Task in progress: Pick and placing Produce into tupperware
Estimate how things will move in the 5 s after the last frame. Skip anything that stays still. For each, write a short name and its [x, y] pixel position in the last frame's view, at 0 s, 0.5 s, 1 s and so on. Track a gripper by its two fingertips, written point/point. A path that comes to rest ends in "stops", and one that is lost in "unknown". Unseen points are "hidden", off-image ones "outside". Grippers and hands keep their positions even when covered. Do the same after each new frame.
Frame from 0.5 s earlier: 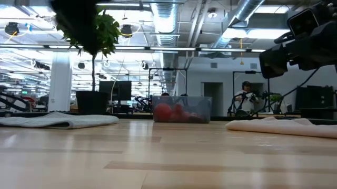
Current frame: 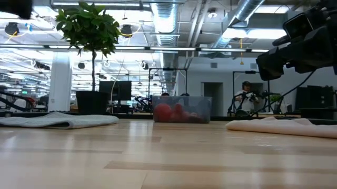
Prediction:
small dark round fruit: hidden hidden hidden hidden [102, 97] [158, 62] [172, 64] [179, 79] [187, 108] stops
robot's left gripper: outside outside outside outside [95, 108]/[95, 108] [163, 52]/[163, 52] [172, 74]/[172, 74] [176, 74]/[177, 74] [178, 57]/[180, 50] outside [101, 3]/outside
robot's right gripper: [279, 54]/[256, 63] [279, 54]/[256, 63] [279, 54]/[256, 63] [279, 54]/[256, 63] [276, 55]/[255, 64] [277, 54]/[255, 64] [277, 54]/[255, 64] [277, 54]/[255, 64] [277, 31]/[254, 45] outside/[267, 19] outside/[279, 8]

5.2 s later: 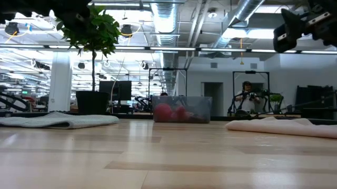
robot's left gripper: outside [92, 14]/[84, 5] [84, 27]/[75, 19] [70, 28]/[59, 20] [80, 37]/[72, 32] [84, 41]/[77, 37] stops
robot's right gripper: outside/[281, 11] outside/[291, 17] outside/[286, 20] outside/[283, 13] [291, 23]/[271, 37] [284, 38]/[266, 48] stops

